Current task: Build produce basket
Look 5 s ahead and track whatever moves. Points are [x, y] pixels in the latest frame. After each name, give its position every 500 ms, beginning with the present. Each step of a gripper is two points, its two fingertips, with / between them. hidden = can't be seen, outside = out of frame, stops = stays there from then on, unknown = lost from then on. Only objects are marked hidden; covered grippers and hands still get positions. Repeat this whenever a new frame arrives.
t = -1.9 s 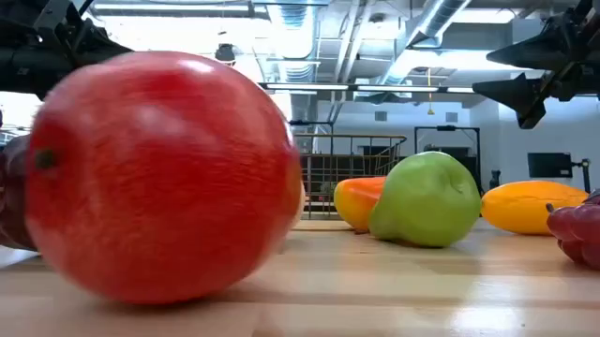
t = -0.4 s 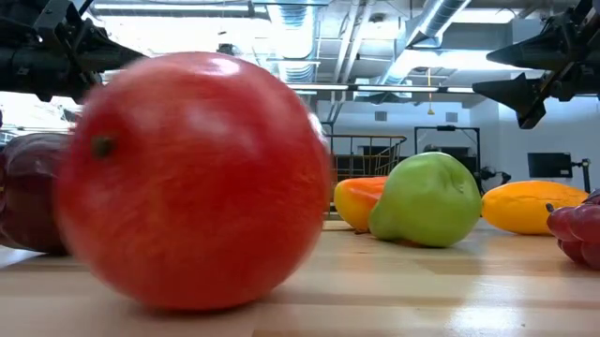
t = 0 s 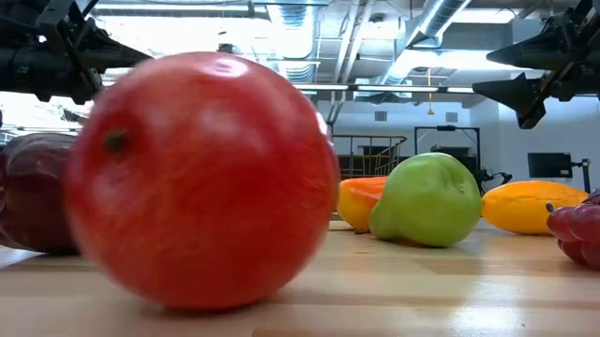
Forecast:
robot's left gripper: [165, 105]/[155, 67] [165, 110]/[163, 67] [165, 111]/[164, 68] [168, 80]/[161, 30] [166, 67]/[159, 19] [166, 79]/[163, 32] [166, 86]/[164, 40] [165, 89]/[165, 43] stops
robot's right gripper: [483, 64]/[471, 92] [482, 62]/[471, 93] [481, 58]/[472, 97] outside/[473, 36] outside [449, 50]/[464, 58] [441, 134]/[442, 139] [421, 174]/[417, 175] [423, 195]/[418, 193] [437, 183]/[434, 184] [402, 85]/[410, 93]

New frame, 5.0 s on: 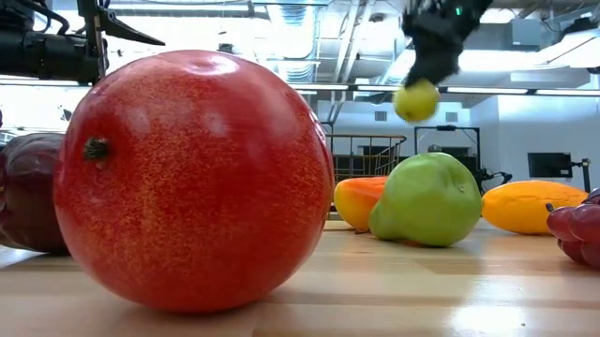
small yellow fruit: [415, 100] [393, 130] [370, 159] [352, 184] [347, 191] [344, 195] stops
robot's right gripper: [402, 85]/[410, 93] [341, 87]/[350, 92] [339, 158]/[345, 157] [337, 176]/[343, 174] [337, 177]/[344, 175] [343, 116]/[349, 122] [446, 3]/[445, 38] outside outside outside outside

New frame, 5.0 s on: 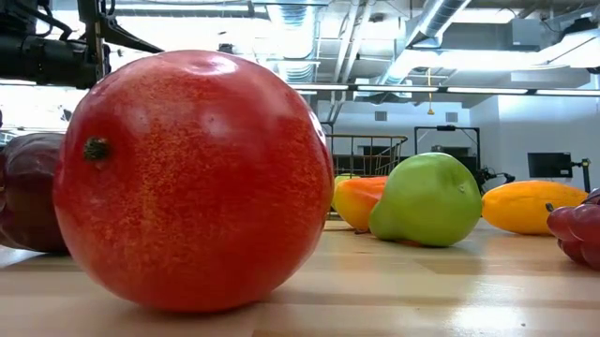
yellow-green pear: hidden [598, 118] [411, 45] [349, 82] [334, 113] [347, 150] [345, 177] [340, 193] stops
robot's right gripper: outside outside [415, 24]/[415, 49] [347, 72]/[360, 86] [330, 101]/[349, 113] [341, 144]/[363, 151] [342, 151]/[366, 158] [343, 151]/[369, 159] [339, 60]/[354, 83] outside/[432, 14] outside

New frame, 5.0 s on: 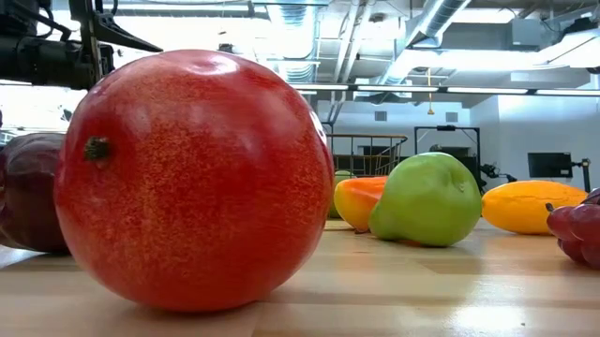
pink peach: hidden hidden hidden hidden hidden hidden [259, 73] [277, 72] hidden hidden hidden
robot's left gripper: [162, 103]/[162, 54] [161, 102]/[158, 51] [159, 99]/[155, 47] [158, 99]/[154, 47] [158, 99]/[154, 47] [158, 99]/[154, 47] [159, 99]/[154, 46] [158, 99]/[154, 47] [157, 104]/[154, 52] [154, 115]/[154, 65] [153, 119]/[154, 70]
robot's right gripper: outside [257, 29]/[258, 72] [257, 83]/[245, 109] [251, 151]/[242, 156] [250, 184]/[243, 185] [252, 192]/[253, 194] [232, 94]/[236, 114] [256, 50]/[269, 66] [273, 130]/[286, 134] [283, 149]/[294, 150] [291, 171]/[303, 170]

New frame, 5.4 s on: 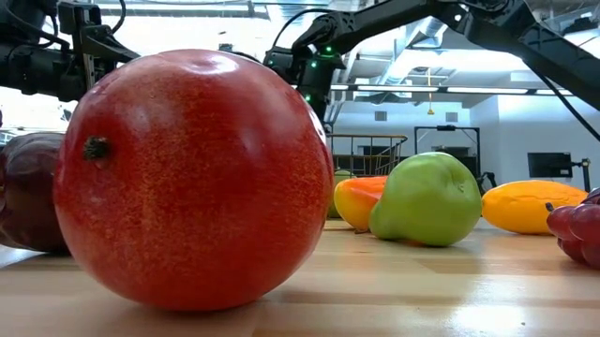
green pear: [427, 201] [427, 201] [427, 201] [427, 201] [427, 201] [428, 201] [428, 201] [428, 201] [423, 201] [425, 202] [445, 203]
robot's right gripper: [291, 172]/[303, 170] [291, 173]/[305, 170] [296, 153]/[310, 154] [322, 42]/[333, 77] outside/[399, 34] [431, 68]/[448, 85] [448, 27]/[478, 68] [414, 109]/[449, 140] [389, 147]/[430, 173] [384, 146]/[428, 171] [383, 159]/[427, 176]

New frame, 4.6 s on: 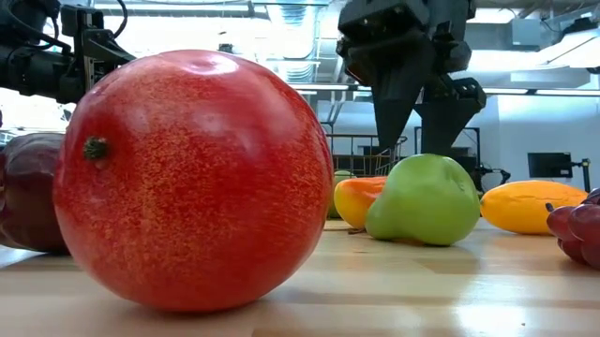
green pear: [426, 202] [450, 203] [473, 203] [480, 203] [483, 203] [482, 203] [483, 203] [446, 135] [382, 23] hidden hidden
robot's right gripper: [385, 151]/[429, 171] [392, 173]/[436, 185] [401, 207]/[444, 214] [454, 98]/[474, 129] [450, 137]/[466, 150] [476, 181]/[484, 181] [478, 199]/[485, 201] [478, 181]/[487, 189] outside/[408, 37] outside outside

